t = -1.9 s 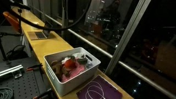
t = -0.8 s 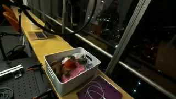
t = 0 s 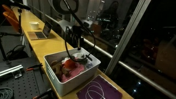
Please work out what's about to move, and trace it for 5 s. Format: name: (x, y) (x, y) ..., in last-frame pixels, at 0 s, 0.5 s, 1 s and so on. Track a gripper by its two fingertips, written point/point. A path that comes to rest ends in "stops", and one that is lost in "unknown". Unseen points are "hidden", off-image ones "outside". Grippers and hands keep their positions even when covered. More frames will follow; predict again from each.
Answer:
pink cloth: (73, 71) (73, 71) (73, 72) (72, 69) (72, 59) (67, 44) (60, 28) (56, 18) (57, 32) (58, 44) (58, 49)
red plush toy: (70, 65) (70, 65) (68, 65) (68, 59) (71, 41) (68, 25) (62, 11) (58, 2) (59, 14) (59, 27) hidden
purple patterned cloth: (85, 65) (85, 65) (85, 65) (85, 65) (84, 65) (83, 64) (82, 65) stops
gripper: (79, 50)/(74, 43) (77, 62)/(72, 56) (71, 69)/(68, 65) (71, 65)/(70, 63) (76, 45)/(75, 44) (73, 21)/(71, 20) (65, 2)/(63, 2) (60, 1)/(59, 1) (63, 18)/(61, 18) (63, 26)/(60, 25) (66, 28)/(60, 26)

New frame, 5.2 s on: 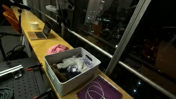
light grey garment: (73, 64) (73, 64) (73, 64) (72, 64) (71, 64) (69, 65) (68, 66) (69, 55) (67, 31) (55, 14) (49, 18)
purple patterned cloth: (81, 65) (81, 65) (81, 65) (80, 65) (79, 66) (76, 68) (73, 69) (75, 58) (77, 33) (67, 15) (59, 19)
navy garment: (70, 73) (70, 73) (70, 73) (70, 73) (70, 73) (68, 74) (67, 75) (68, 73) (69, 71) stops
brown plush animal: (59, 73) (59, 73) (59, 73) (58, 73) (58, 73) (56, 73) stops
gripper: (67, 32)/(61, 29) (75, 48)/(70, 43) (84, 60)/(78, 55) (83, 71)/(79, 65) (81, 71)/(79, 66) (78, 69)/(77, 68) (74, 70)/(74, 68) (77, 52)/(77, 50) (80, 21)/(79, 20) outside (56, 7)/(55, 7)

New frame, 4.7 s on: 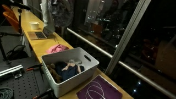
light grey garment: (49, 12) (49, 21) (51, 30) (54, 39) (56, 49) stops
purple patterned cloth: (62, 12) (58, 23) (58, 32) (59, 41) (61, 49) stops
navy garment: (69, 71) (69, 71) (69, 71) (69, 71) (69, 71) (69, 71) (69, 71) (69, 71) (68, 71) (68, 70) (71, 58)
pale peach cloth: (71, 67) (71, 67) (71, 67) (71, 67) (71, 67) (71, 67) (71, 67) (71, 68) (70, 67) (70, 66) (69, 50)
gripper: outside (57, 12)/(56, 12) (61, 21)/(60, 21) (64, 23)/(60, 21) (71, 31)/(65, 28) (78, 52)/(72, 47) (78, 70)/(72, 64) (75, 76)/(70, 70) (73, 75)/(70, 72) (71, 72)/(70, 70) (74, 59)/(73, 57)

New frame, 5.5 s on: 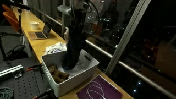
navy garment: (74, 46) (68, 29) (63, 23) (60, 22) (61, 33) (61, 46) stops
pale peach cloth: (68, 36) (61, 22) (56, 16) (54, 14) (58, 25) (62, 41) stops
gripper: (78, 36)/(76, 35) (70, 13)/(68, 13) (62, 2)/(60, 2) (63, 7)/(61, 7) (66, 9)/(62, 9) (73, 12)/(66, 12) (81, 33)/(75, 31) (75, 60)/(69, 55) (63, 80)/(59, 73) (61, 80)/(58, 75) (62, 75)/(61, 74)

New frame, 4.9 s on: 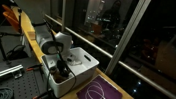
brown plush animal: (59, 75) (64, 68) (71, 45) (70, 35) (68, 36) (74, 44) (75, 46) stops
gripper: (61, 76)/(60, 75) (66, 69)/(66, 68) (75, 46)/(75, 45) (70, 30)/(69, 30) (69, 33)/(69, 33) (71, 34)/(67, 33) (73, 33)/(66, 31) (75, 34)/(69, 32) (75, 34)/(68, 32) (76, 34)/(69, 32) (79, 40)/(72, 38)

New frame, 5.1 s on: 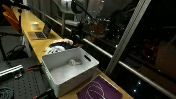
rolled white sock: (75, 62) (75, 62) (75, 62) (75, 62) (75, 62) (76, 62) (76, 61) (77, 61) (79, 61) (81, 60) (82, 47)
gripper: (81, 43)/(74, 41) (83, 51)/(76, 48) (82, 56)/(76, 53) (81, 59)/(74, 56) (81, 59)/(74, 56) (80, 64)/(74, 60) (81, 67)/(75, 63) (81, 65)/(77, 63) (80, 64)/(80, 64) (82, 60)/(81, 60) (82, 44)/(82, 44)

